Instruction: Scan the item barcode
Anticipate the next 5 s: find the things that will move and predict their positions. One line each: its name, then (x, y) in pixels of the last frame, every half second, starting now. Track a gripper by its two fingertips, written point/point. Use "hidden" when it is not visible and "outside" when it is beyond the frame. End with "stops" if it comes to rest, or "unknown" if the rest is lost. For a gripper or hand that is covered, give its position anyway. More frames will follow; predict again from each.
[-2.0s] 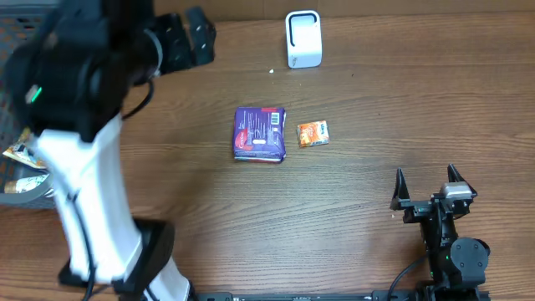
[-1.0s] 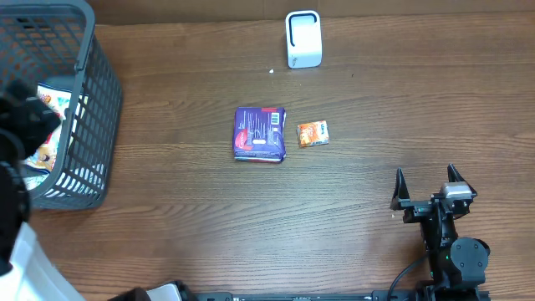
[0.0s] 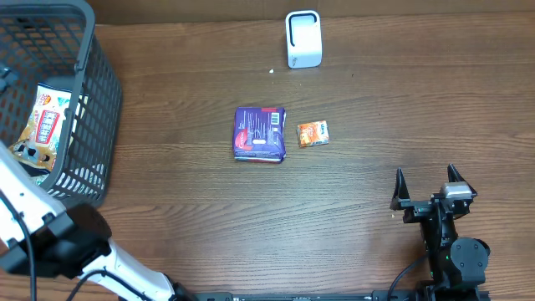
yellow snack bag: (45, 128) (45, 128) (45, 128) (45, 128) (45, 128) (45, 128) (45, 127) (46, 126) (49, 127) (53, 129) (57, 131)
robot's left gripper: outside/(8, 82) (4, 126)/(46, 102) (19, 128)/(61, 110) (39, 130)/(78, 118) (48, 125)/(87, 117) (50, 124)/(86, 116) (46, 130)/(81, 122) (52, 131)/(86, 121) (65, 130)/(77, 127) (72, 129)/(72, 129) (17, 75)/(17, 75)

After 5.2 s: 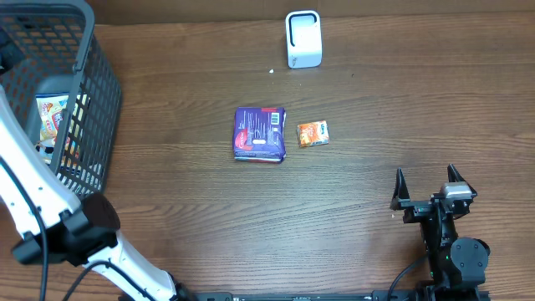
yellow snack bag: (59, 132) (59, 132) (59, 132) (59, 132) (57, 132) (55, 129) hidden (60, 117) (48, 74) (74, 50) (196, 46)
robot's left gripper: outside (7, 90)/(43, 68) (43, 112)/(73, 94) (62, 127)/(89, 111) (68, 135)/(94, 122) (56, 145)/(88, 130) (74, 141)/(74, 140) (84, 133)/(84, 132) (62, 78)/(62, 78) (47, 25)/(47, 25) (213, 33)/(213, 33)

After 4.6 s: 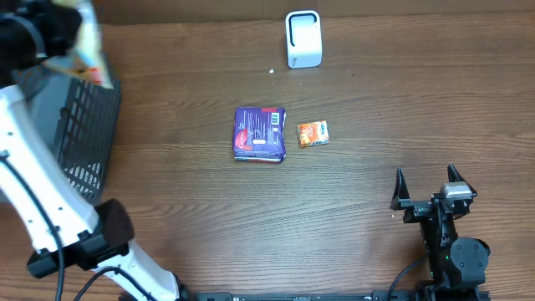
yellow snack bag: (82, 43) (237, 47) (349, 90) (368, 119) (367, 135) stops
robot's left gripper: (88, 20)/(88, 20) (253, 43)/(253, 43) (355, 97)/(355, 97) (370, 121)/(375, 121) (370, 121)/(381, 121) (344, 82)/(354, 81) (235, 37)/(276, 28) (85, 34)/(115, 4) outside outside (15, 181)/(36, 143)

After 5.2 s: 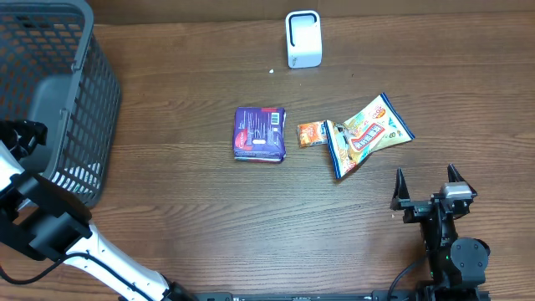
white tube with gold cap: (42, 180) (42, 180) (43, 178) (43, 178) (41, 174) (30, 147) (51, 84) (147, 49) (217, 98) (228, 137) (225, 150)
robot's left gripper: (23, 185)/(44, 148) (46, 191)/(64, 155) (53, 190)/(69, 162) (56, 186)/(67, 166) (58, 174)/(58, 174) (18, 144)/(18, 144) (10, 63)/(10, 63) (140, 22)/(140, 21) (232, 81)/(233, 81) (227, 130)/(228, 130) (220, 143)/(227, 143)

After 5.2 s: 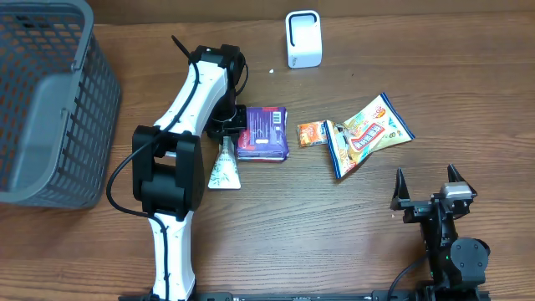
robot's left gripper: (225, 143)/(231, 142) (224, 125)/(232, 124) (197, 98)/(242, 92) (175, 117)/(226, 110) (185, 135)/(232, 128) (189, 121)/(235, 113) stops
robot's right gripper: (399, 170)/(447, 166) (399, 170)/(447, 166) (399, 170)/(447, 166) (399, 170)/(447, 166) (399, 170)/(447, 166) (399, 170)/(447, 166) (385, 188)/(437, 161) (408, 159)/(470, 131) (364, 111)/(388, 94) (376, 105)/(405, 117) (386, 112)/(386, 112)

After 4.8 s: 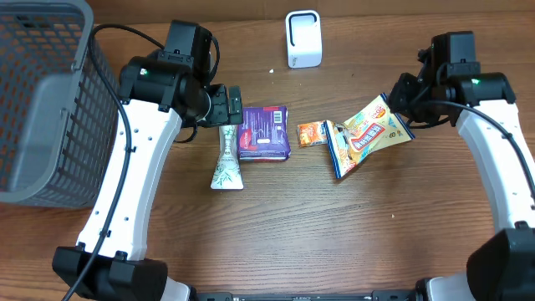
yellow snack bag: (367, 135) (369, 141) (371, 146) (372, 150) (368, 153) (367, 153) (369, 154) (371, 155) stops
robot's right gripper: (388, 102)/(393, 105) (378, 126)/(378, 126) (376, 144)/(376, 144) (383, 131)/(384, 132) (344, 168)/(347, 168) (351, 147)/(351, 147) (377, 127)/(380, 128) (388, 145)/(388, 145) (375, 149)/(378, 149) (347, 168)/(354, 169) (356, 156)/(356, 156)

